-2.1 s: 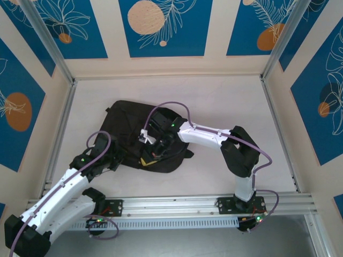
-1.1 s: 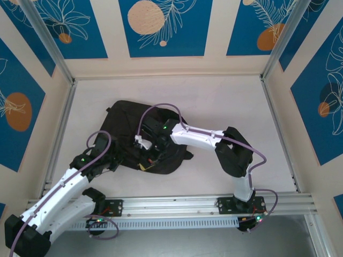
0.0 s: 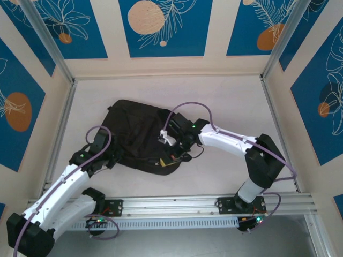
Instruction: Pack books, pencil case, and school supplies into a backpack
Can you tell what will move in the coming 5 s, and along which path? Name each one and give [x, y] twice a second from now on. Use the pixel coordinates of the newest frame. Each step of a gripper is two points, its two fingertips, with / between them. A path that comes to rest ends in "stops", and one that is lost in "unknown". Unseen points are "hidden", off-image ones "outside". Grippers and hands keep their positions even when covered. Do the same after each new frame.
black backpack: [144, 137] [153, 133] [160, 131] [161, 130] [161, 130] [160, 130] [159, 130] [160, 130] [153, 132] stops
robot's left gripper: [108, 147]/[108, 147] [109, 141]/[109, 141] [119, 121]/[128, 117] [117, 140]/[126, 134] [123, 145]/[128, 140] [124, 142]/[124, 142] [120, 141]/[120, 141] [114, 134]/[114, 134] [103, 126]/[113, 120] [101, 160]/[110, 153] [107, 158]/[115, 151]
robot's right gripper: [164, 162]/[164, 162] [177, 160]/[177, 160] [162, 160]/[162, 160] [156, 154]/[156, 154] [155, 154]/[155, 154] [160, 159]/[160, 159] [169, 160]/[169, 160] [174, 158]/[175, 158] [143, 154]/[143, 154] [140, 157]/[140, 157] [139, 158]/[140, 158]

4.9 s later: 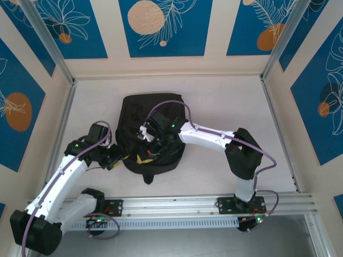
black backpack: [151, 133] [151, 133] [151, 133] [150, 133] [149, 132] [147, 128] [146, 123] stops
robot's left gripper: [107, 158]/[115, 152] [112, 158]/[117, 153] [113, 156]/[113, 156] [110, 155]/[110, 155] [106, 150]/[106, 150] [98, 127]/[99, 127] [94, 140]/[103, 132] [107, 151]/[115, 144] [112, 148]/[112, 148] stops
robot's right gripper: [140, 158]/[140, 158] [139, 159]/[139, 159] [146, 167]/[146, 167] [160, 164]/[160, 164] [163, 162]/[164, 162] [144, 149]/[144, 149] [137, 145]/[137, 145] [136, 147]/[137, 147] [139, 152]/[139, 152] [146, 155]/[147, 155] [154, 152]/[154, 152]

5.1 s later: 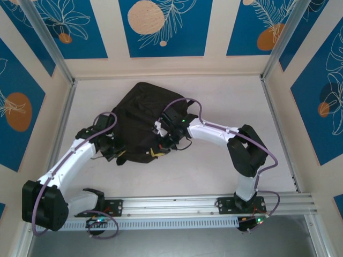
robot's left gripper: [111, 148]/[111, 148] [108, 146]/[108, 146] [104, 144]/[105, 144] [103, 151]/[114, 143] [108, 158]/[117, 147] [118, 150]/[118, 150] [117, 150]/[117, 150] [117, 150]/[117, 150] [118, 150]/[118, 150] [123, 151]/[123, 151] [134, 152]/[134, 152]
robot's right gripper: [154, 151]/[155, 151] [156, 149]/[156, 149] [157, 147]/[157, 147] [152, 151]/[152, 151] [151, 151]/[151, 151] [152, 150]/[152, 150] [158, 147]/[158, 147] [163, 144]/[163, 144] [167, 141]/[168, 141] [180, 131]/[180, 131] [183, 128]/[187, 130]

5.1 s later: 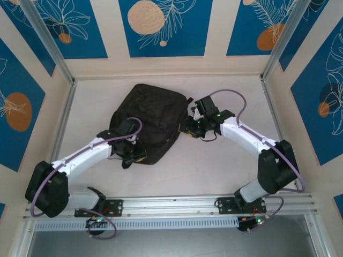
black backpack: [148, 123] [149, 124] [154, 126] [162, 130] [166, 133] stops
robot's left gripper: [136, 152]/[136, 152] [140, 152]/[140, 152] [151, 150]/[152, 150] [170, 155]/[177, 155] [168, 139]/[188, 143] [102, 112]/[124, 112] [83, 128]/[102, 124] [93, 129]/[111, 127] [94, 125]/[113, 123] stops
robot's right gripper: [183, 127]/[187, 129] [171, 124]/[177, 125] [184, 123]/[190, 124] [223, 115]/[228, 118] [211, 105]/[228, 112] [211, 105]/[230, 107] [230, 118]/[250, 122] [229, 120]/[246, 124] [216, 118]/[233, 118] [222, 116]/[240, 118] [223, 116]/[241, 118]

